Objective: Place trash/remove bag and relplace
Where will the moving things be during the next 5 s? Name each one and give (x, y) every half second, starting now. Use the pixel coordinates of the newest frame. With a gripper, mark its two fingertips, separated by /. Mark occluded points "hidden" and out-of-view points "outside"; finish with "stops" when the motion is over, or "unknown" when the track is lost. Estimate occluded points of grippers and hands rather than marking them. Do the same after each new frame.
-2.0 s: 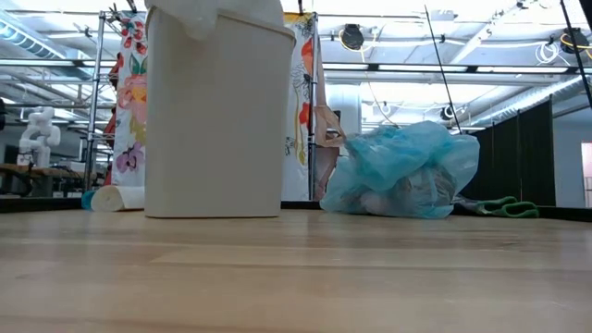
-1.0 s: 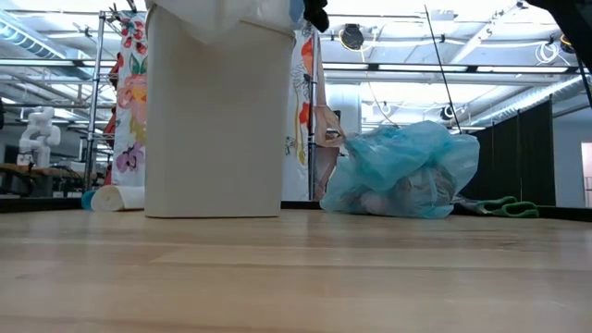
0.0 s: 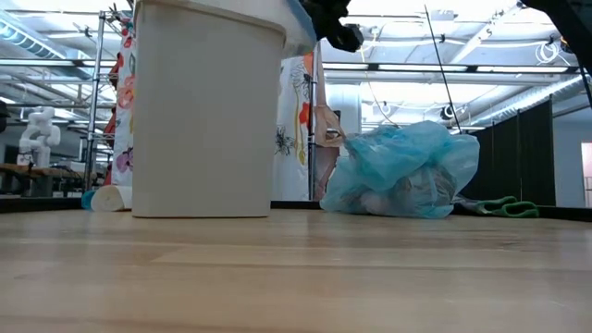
beige trash bin: (205, 109) (205, 109) (205, 109) (205, 109) (225, 108) (248, 114) (254, 117) stops
white trash bag with blue drawstring: (236, 15) (240, 15) (240, 13) (240, 13) (259, 15) (250, 17) (240, 17) stops
robot's left gripper: (167, 50)/(167, 50) (165, 59)/(165, 59) (167, 20)/(167, 20) outside outside outside (175, 15)/(175, 15) (196, 35)/(196, 35) (194, 42)/(195, 42) (202, 38)/(206, 30) (212, 40)/(216, 30)
robot's right gripper: (297, 54)/(297, 54) (313, 47)/(313, 47) (323, 11)/(323, 11) outside (283, 62)/(283, 62) (303, 50)/(303, 50) (306, 1)/(306, 1) outside (311, 0)/(313, 3) (310, 23)/(318, 31) (306, 45)/(314, 51)

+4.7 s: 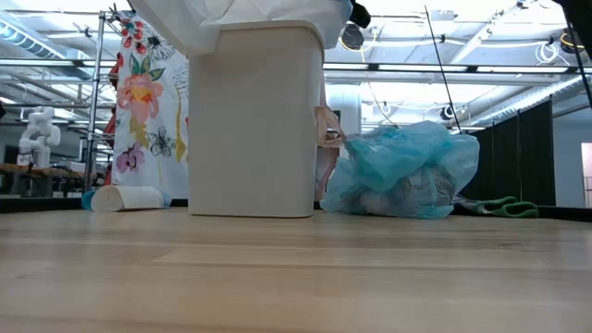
white trash bag with blue drawstring: (240, 17) (240, 17) (244, 17) (254, 21) (263, 26) stops
robot's left gripper: (205, 35)/(209, 25) (213, 54)/(218, 46) (210, 53)/(210, 53) (200, 55)/(200, 55) (192, 50)/(192, 50) (179, 12)/(180, 11) (168, 13)/(176, 2) (159, 10)/outside (190, 17)/(204, 4) (172, 28)/(187, 20) (189, 42)/(190, 41)
robot's right gripper: (308, 32)/(316, 39) (307, 47)/(315, 53) (318, 50)/(318, 50) (361, 66)/(361, 66) (365, 84)/(365, 84) (353, 54)/(356, 55) (353, 35)/(363, 39) (353, 35)/(361, 39) (357, 40)/(364, 43) (357, 41)/(363, 43) (349, 37)/(357, 39)

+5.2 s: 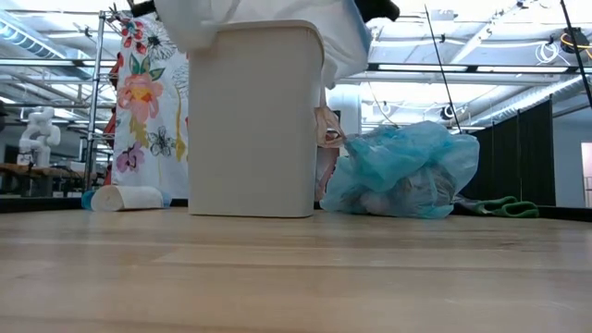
beige trash bin: (254, 117) (253, 118) (253, 118) (253, 118) (253, 118) (253, 118) (253, 118) (278, 115) (320, 106) stops
white trash bag with blue drawstring: (265, 25) (264, 25) (260, 24) (260, 24) (260, 24) (261, 24) (262, 24) (286, 20) (325, 11) stops
robot's left gripper: (193, 46)/(193, 46) (209, 98)/(209, 98) (203, 62)/(205, 62) (189, 44)/(191, 43) (171, 35)/(172, 34) (166, 67)/(166, 67) (190, 107)/(191, 107) (228, 124)/(228, 124) (244, 94)/(244, 93) (202, 76)/(202, 76) outside
robot's right gripper: (342, 32)/(349, 37) (303, 14)/(310, 24) (299, 14)/(306, 24) (290, 3)/(296, 12) outside (250, 13)/(250, 13) outside outside outside (292, 2)/(292, 2) (295, 73)/(295, 73)

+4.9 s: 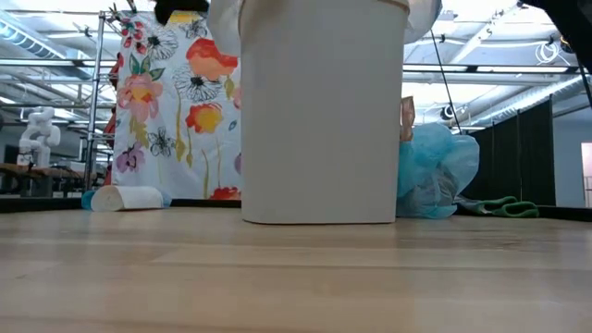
white trash bag with blue drawstring: (324, 9) (322, 7) (316, 8) (310, 9) (305, 8) (303, 3) (324, 1) (291, 6) (296, 7) (299, 8) (302, 9)
robot's left gripper: (211, 13)/(211, 12) outside outside (207, 29)/(207, 28) (227, 63)/(228, 63) (227, 3)/(227, 2) outside outside outside outside outside
robot's right gripper: (295, 61)/(295, 61) (318, 109)/(318, 109) (318, 109)/(318, 109) (320, 111)/(320, 111) (322, 105)/(322, 105) (330, 38)/(330, 38) outside outside outside outside outside

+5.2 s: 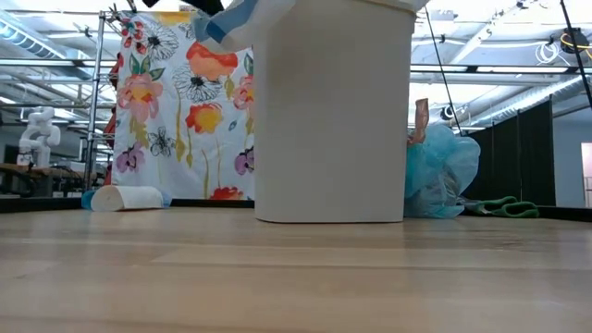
white trash bag with blue drawstring: (303, 9) (312, 14) (309, 22) (305, 30) (307, 30) (316, 32) (332, 38) stops
robot's left gripper: (225, 12)/(225, 11) (236, 65)/(236, 65) (224, 109)/(224, 109) (207, 89)/(207, 89) (208, 25)/(208, 24) (216, 53)/(217, 53) (213, 96)/(214, 95) (219, 10)/(220, 9) outside (164, 39)/(164, 38) (148, 83)/(147, 82)
robot's right gripper: outside (366, 60)/(366, 60) (378, 96)/(378, 96) (399, 49)/(399, 49) (427, 19)/(427, 19) (438, 69)/(438, 69) (485, 82)/(485, 82) (469, 3)/(469, 3) (530, 5)/(530, 5) (538, 66)/(538, 66) (496, 101)/(496, 101)

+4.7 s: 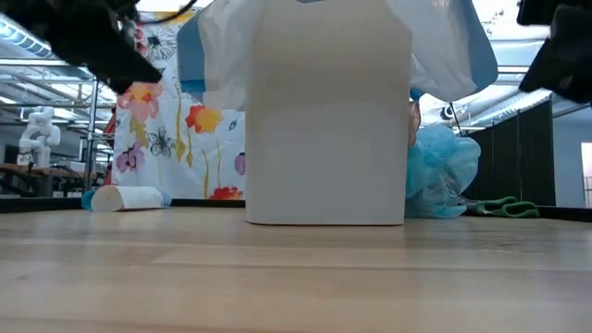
robot's left gripper: (154, 71)/(153, 70) (152, 86)/(151, 85) (149, 129)/(148, 129) (155, 123)/(154, 123) (159, 130)/(159, 129) stops
robot's right gripper: (522, 87)/(522, 87) (487, 117)/(487, 117) (476, 101)/(476, 101) (487, 86)/(487, 86) (492, 86)/(492, 86) (492, 86)/(492, 86) (492, 89)/(492, 89) (485, 79)/(485, 79) (480, 74)/(480, 74) stops

